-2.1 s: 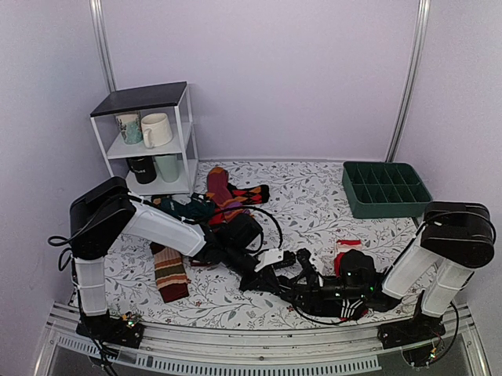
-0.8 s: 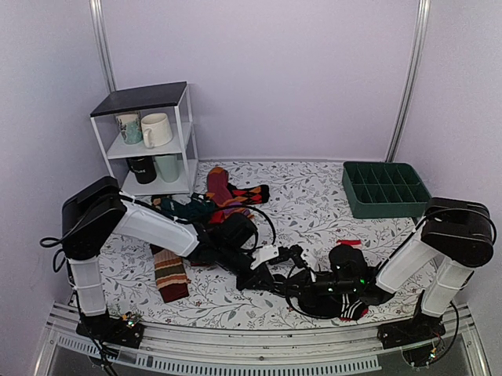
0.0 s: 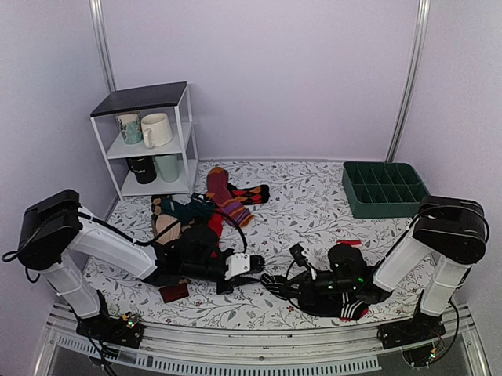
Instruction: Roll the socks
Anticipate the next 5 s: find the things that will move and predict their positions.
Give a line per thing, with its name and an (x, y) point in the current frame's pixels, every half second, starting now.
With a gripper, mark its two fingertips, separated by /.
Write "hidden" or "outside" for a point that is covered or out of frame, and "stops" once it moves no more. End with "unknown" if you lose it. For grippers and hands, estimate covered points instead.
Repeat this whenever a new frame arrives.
robot's left gripper: (260, 274)/(260, 281) (275, 272)/(274, 279) (270, 281)/(269, 289) (269, 270)/(269, 274) (276, 283)/(273, 293) (277, 284)/(275, 292) (277, 288)/(277, 288) stops
robot's right gripper: (282, 291)/(283, 290) (286, 291)/(286, 291) (288, 292)/(288, 291) (288, 291)/(289, 291) (288, 291)/(289, 291) (288, 291)/(289, 291) (289, 290)/(291, 289) (290, 273)/(301, 264) (295, 280)/(308, 269) (290, 295)/(299, 283) (284, 292)/(293, 280)

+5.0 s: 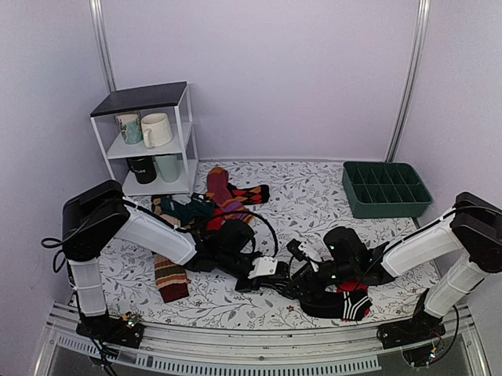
black pinstriped sock: (282, 287) (284, 288) (284, 288) (292, 262) (332, 189) (360, 178) (366, 184) (363, 188) (361, 192) (363, 195) (363, 197)
robot's left gripper: (277, 288)/(277, 288) (277, 288)/(277, 288) (277, 288)/(277, 288) (260, 272)/(259, 293) (251, 244)/(258, 278) (248, 238)/(257, 272) stops
robot's right gripper: (283, 292)/(293, 279) (279, 293)/(286, 284) (283, 290)/(284, 290) (289, 281)/(290, 281) (333, 182)/(335, 182) (371, 185)/(372, 185) (367, 188)/(368, 188) (365, 195)/(366, 195) (365, 199)/(366, 199) (361, 201)/(363, 201) (358, 198)/(365, 199)

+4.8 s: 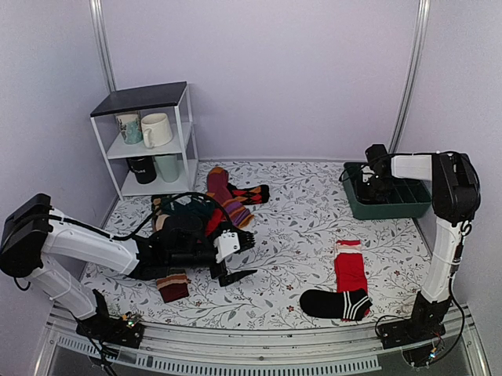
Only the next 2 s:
robot's left gripper: (248, 235)/(256, 271) (247, 235)/(256, 271) (247, 235)/(256, 270) (240, 230)/(251, 264) (237, 226)/(250, 260)
robot's right gripper: (359, 201)/(363, 202) (357, 193)/(366, 194) (357, 187)/(370, 189) (338, 184)/(361, 185) (308, 225)/(324, 212)

